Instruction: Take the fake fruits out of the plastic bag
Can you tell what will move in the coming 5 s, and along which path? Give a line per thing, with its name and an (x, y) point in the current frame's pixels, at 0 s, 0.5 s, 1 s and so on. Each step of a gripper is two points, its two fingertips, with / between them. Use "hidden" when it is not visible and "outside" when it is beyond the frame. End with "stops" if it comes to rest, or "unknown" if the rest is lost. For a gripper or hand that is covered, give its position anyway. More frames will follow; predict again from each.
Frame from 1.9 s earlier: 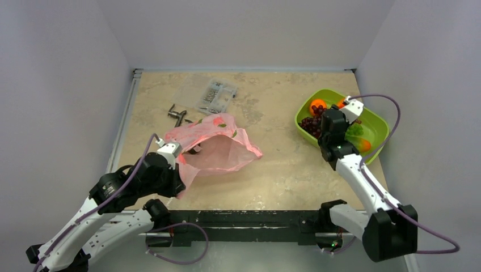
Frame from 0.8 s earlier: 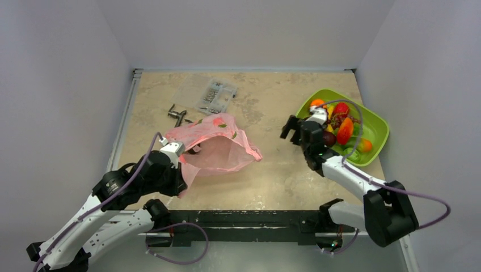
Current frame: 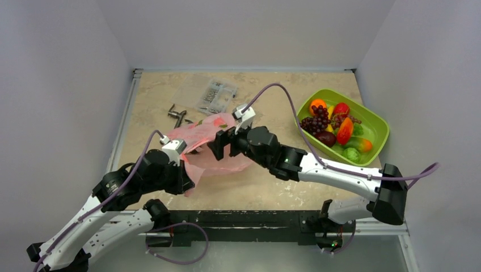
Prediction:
dark green avocado: (193, 148) hidden hidden hidden hidden (201, 152) (211, 153) (266, 113) hidden hidden hidden
robot's left gripper: (194, 185)/(194, 185) (196, 191)/(196, 191) (196, 202)/(196, 202) (196, 201)/(196, 201) (196, 201)/(196, 201) (192, 198)/(192, 198) (189, 192)/(189, 192) (192, 190)/(192, 190) (194, 193)/(194, 193) (201, 201)/(201, 201) (198, 202)/(198, 202)
robot's right gripper: (209, 141)/(228, 131) (206, 167)/(209, 165) (209, 181)/(212, 180) (197, 163)/(211, 155) (187, 155)/(203, 146) (196, 150)/(201, 147) (211, 164)/(217, 160) (254, 117)/(262, 115) (326, 113)/(333, 118) (324, 107)/(341, 118) (232, 139)/(246, 130)

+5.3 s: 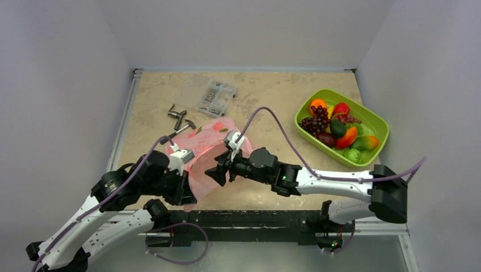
pink plastic bag: (210, 156) (215, 159) (211, 160) (209, 159) (209, 159) (211, 160) (223, 159) (227, 162) (225, 160) (226, 156) (230, 156)
red apple: hidden hidden hidden hidden hidden hidden (210, 158) (216, 160) (226, 161) (256, 126) (281, 91)
robot's left gripper: (196, 201)/(196, 201) (183, 170)/(200, 176) (169, 137)/(179, 135) (176, 141)/(178, 141) (192, 151)/(193, 151) (199, 149)/(201, 148) (180, 143)/(198, 140) (201, 168)/(205, 165) (192, 154)/(192, 154) (185, 157)/(185, 157) (178, 163)/(198, 155)
robot's right gripper: (205, 170)/(213, 159) (200, 173)/(208, 166) (195, 167)/(205, 161) (189, 167)/(200, 160) (181, 166)/(198, 155) (184, 162)/(196, 154) (200, 164)/(212, 156) (204, 169)/(216, 160) (221, 167)/(233, 157) (223, 163)/(234, 150) (293, 98)/(309, 101)

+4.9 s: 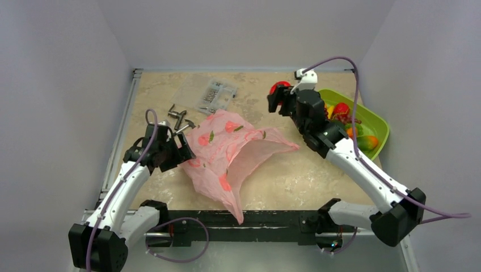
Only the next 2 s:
red apple: (281, 91) hidden (336, 109) stops
robot's left gripper: (177, 165)/(194, 157) (176, 159)/(197, 155) (192, 165)/(212, 164) (190, 167)/(210, 167) (158, 144)/(180, 146)
robot's right gripper: (271, 96)/(288, 96) (324, 100)/(338, 108) (331, 107)/(348, 118) (320, 103)/(340, 112) (310, 103)/(332, 105)

